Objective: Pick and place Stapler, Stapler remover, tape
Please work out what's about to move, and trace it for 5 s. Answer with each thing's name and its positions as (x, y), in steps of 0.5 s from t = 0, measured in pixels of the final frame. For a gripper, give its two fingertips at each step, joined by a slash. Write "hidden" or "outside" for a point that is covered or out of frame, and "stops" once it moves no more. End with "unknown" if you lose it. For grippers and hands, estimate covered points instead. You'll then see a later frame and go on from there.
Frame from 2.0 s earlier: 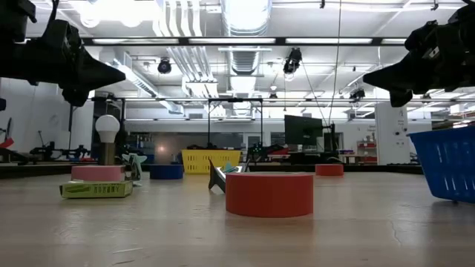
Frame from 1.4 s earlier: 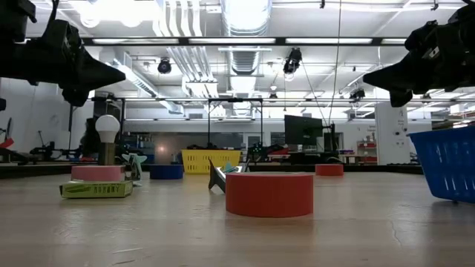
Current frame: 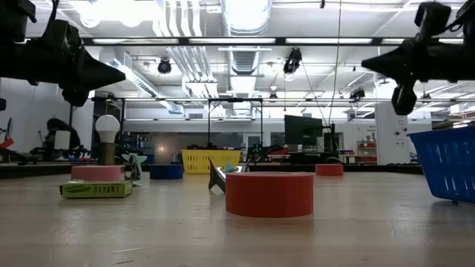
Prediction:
red tape roll: (330, 170) (330, 170) (330, 170) (330, 170) (329, 170) (326, 170) (333, 139) (350, 90) (459, 67) hidden hidden
robot's left gripper: (123, 85)/(123, 83) (125, 70)/(125, 69) (118, 50)/(118, 48) (118, 50)/(118, 47) (116, 53)/(116, 51) (115, 53)/(115, 51) (115, 54)/(115, 51) (115, 54)/(115, 52) (116, 62)/(116, 60) (128, 67)/(128, 64) (132, 59)/(132, 57)
robot's right gripper: (360, 63)/(360, 63) (354, 75)/(354, 76) (319, 93)/(326, 103) (318, 132)/(336, 138) (323, 159)/(339, 161) (330, 173)/(338, 173) (334, 144)/(336, 144) (356, 94)/(358, 95) outside outside outside

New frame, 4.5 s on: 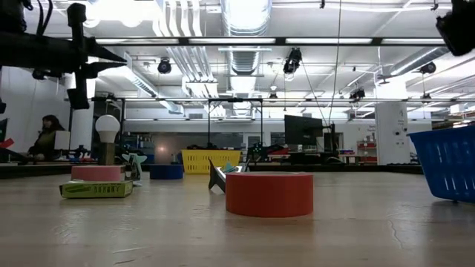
red tape roll: (269, 194) (269, 194) (269, 194) (269, 194) (269, 194) (269, 194) (269, 194) (274, 187) (321, 131) (394, 46) hidden
blue plastic basket: (453, 164) (456, 164) (465, 163) stops
robot's left gripper: (128, 67)/(128, 64) (132, 59)/(132, 57) (132, 56)/(132, 54) stops
robot's right gripper: outside outside outside (443, 69)/(457, 85) (281, 90)/(303, 108) (262, 156)/(289, 167) (279, 172)/(299, 178) (270, 180)/(283, 184) (298, 116)/(300, 118) (372, 25)/(373, 27) outside

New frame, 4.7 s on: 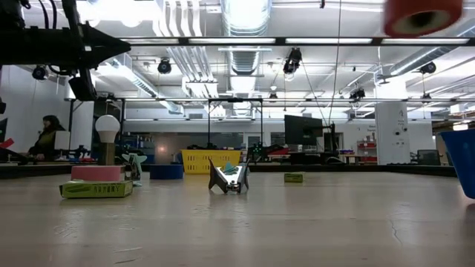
pink tape roll: (98, 174) (98, 174) (98, 174) (98, 174) (98, 174) (98, 174) (98, 174) (98, 174) (94, 170) (122, 111) (171, 32)
robot's left gripper: (132, 53)/(132, 50) (132, 54)/(132, 51) (132, 54)/(132, 51) (132, 54)/(132, 51) (133, 53)/(132, 50) (106, 112)/(113, 97) (98, 132)/(105, 119) (83, 163)/(86, 156) (91, 181)/(93, 177) (122, 139)/(123, 136) (187, 3)/outside
robot's right gripper: (432, 25)/(433, 27) outside outside outside outside (454, 74)/(470, 82) (435, 75)/(450, 82) (429, 72)/(444, 79) (420, 69)/(434, 76) outside/(328, 12) outside

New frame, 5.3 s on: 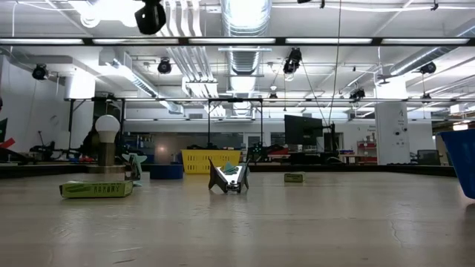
pink tape roll: hidden hidden hidden hidden hidden hidden hidden (419, 4) (471, 34) hidden hidden

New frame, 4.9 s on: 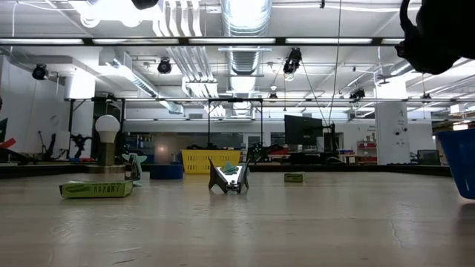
blue tape roll: (166, 172) (166, 172) (166, 172) (166, 172) (166, 172) (166, 164) (174, 136) hidden hidden hidden hidden
robot's left gripper: outside outside (171, 26)/(174, 6) (165, 108)/(172, 100) (157, 160)/(164, 158) (160, 169)/(162, 169) (179, 120)/(180, 119) (170, 20)/(170, 16) outside outside outside
robot's right gripper: outside outside (409, 35)/(458, 74) outside/(349, 43) outside/(340, 36) outside/(334, 37) outside/(290, 15) outside outside outside outside

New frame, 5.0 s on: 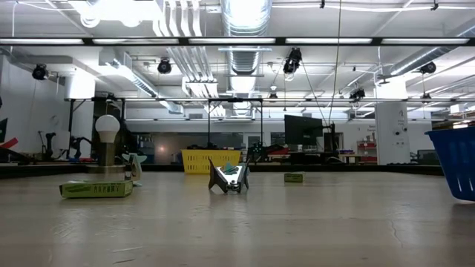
robot's left gripper: outside outside outside outside outside outside outside outside outside outside (135, 68)/(139, 55)
robot's right gripper: outside outside outside outside outside outside outside outside outside (462, 52)/outside (281, 55)/(331, 93)

